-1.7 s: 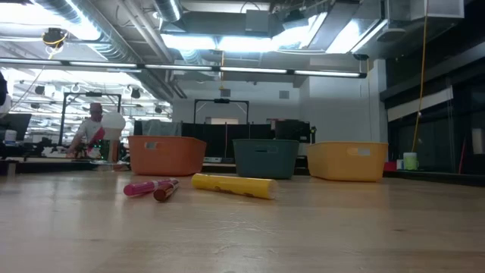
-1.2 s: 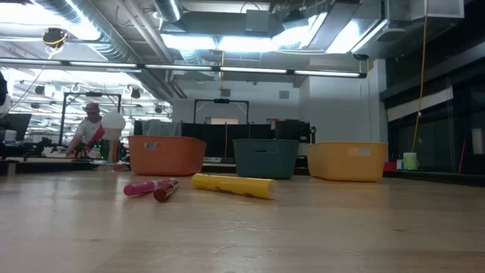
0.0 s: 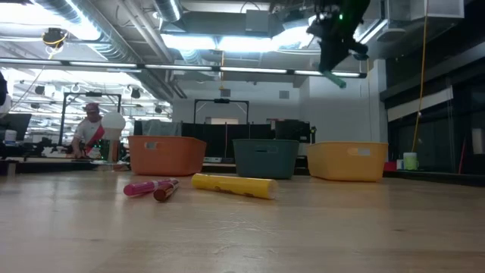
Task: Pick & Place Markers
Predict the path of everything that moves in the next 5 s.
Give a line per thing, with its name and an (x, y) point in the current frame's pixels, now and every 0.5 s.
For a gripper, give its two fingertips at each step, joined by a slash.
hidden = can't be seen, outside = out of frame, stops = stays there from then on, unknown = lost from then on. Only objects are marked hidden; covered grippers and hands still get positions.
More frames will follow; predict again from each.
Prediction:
green marker: (332, 77) (339, 106) (346, 134) (349, 146) (349, 146) hidden hidden hidden hidden hidden hidden
robot's right gripper: (321, 72)/(324, 72) (331, 116)/(334, 116) (337, 138)/(340, 139) (339, 141)/(344, 142) (338, 140)/(345, 142) (339, 141)/(346, 142) (339, 141)/(346, 143) (342, 142)/(343, 142) (336, 125)/(336, 125) (325, 68)/(325, 68) (325, 30)/(325, 30)

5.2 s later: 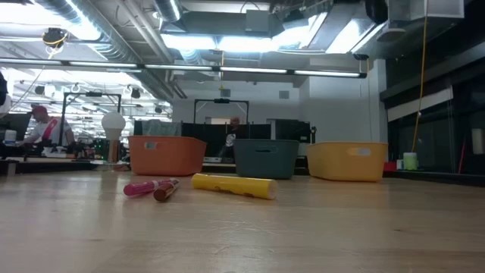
robot's left gripper: outside outside outside outside outside (223, 46)/(199, 17) (229, 101)/(204, 90) (229, 132)/(203, 130) (232, 161)/(207, 164) (227, 185)/(200, 190) (225, 191)/(199, 196)
robot's right gripper: (331, 4)/(331, 4) outside outside outside outside outside outside outside outside outside outside

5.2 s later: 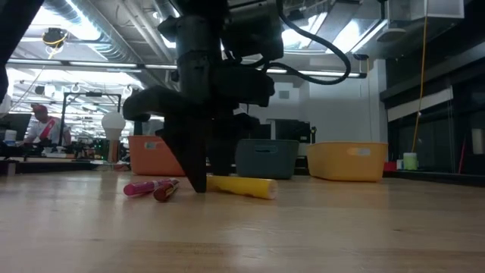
yellow marker: (235, 186) (233, 185) (249, 152) (278, 97) hidden hidden hidden hidden hidden hidden hidden
robot's left gripper: (221, 193)/(199, 196) (211, 195)/(203, 196) (223, 168)/(217, 168) (263, 107)/(258, 107) (287, 51)/(284, 50) outside outside outside outside stops

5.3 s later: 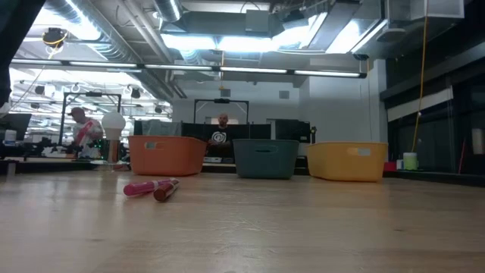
yellow marker: hidden hidden hidden hidden hidden hidden hidden hidden hidden (330, 62) (335, 78)
robot's right gripper: outside outside outside outside outside outside outside outside outside (319, 44)/(322, 46) (329, 79)/(333, 80)

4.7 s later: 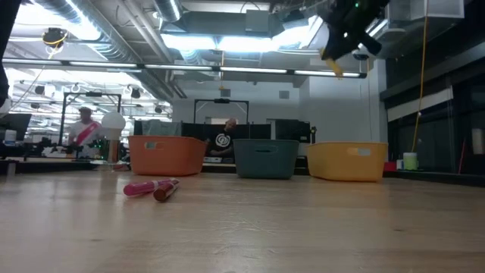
yellow marker: (330, 62) (337, 88) (339, 110) (339, 123) (338, 126) (338, 130) hidden hidden hidden hidden hidden
robot's right gripper: (323, 60)/(326, 62) (331, 88)/(335, 89) (332, 112)/(336, 112) (331, 124)/(335, 124) (330, 127)/(335, 128) (332, 135)/(337, 135) (330, 152)/(335, 152) (328, 156)/(333, 156) (324, 155)/(336, 156) (326, 155)/(336, 156) (330, 152)/(331, 152)

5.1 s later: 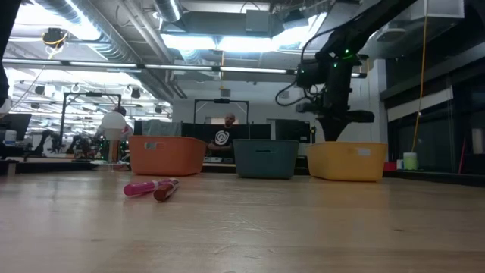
robot's right gripper: (330, 148)/(330, 148) (322, 103)/(322, 103) (321, 65)/(321, 65) outside outside outside outside outside outside stops

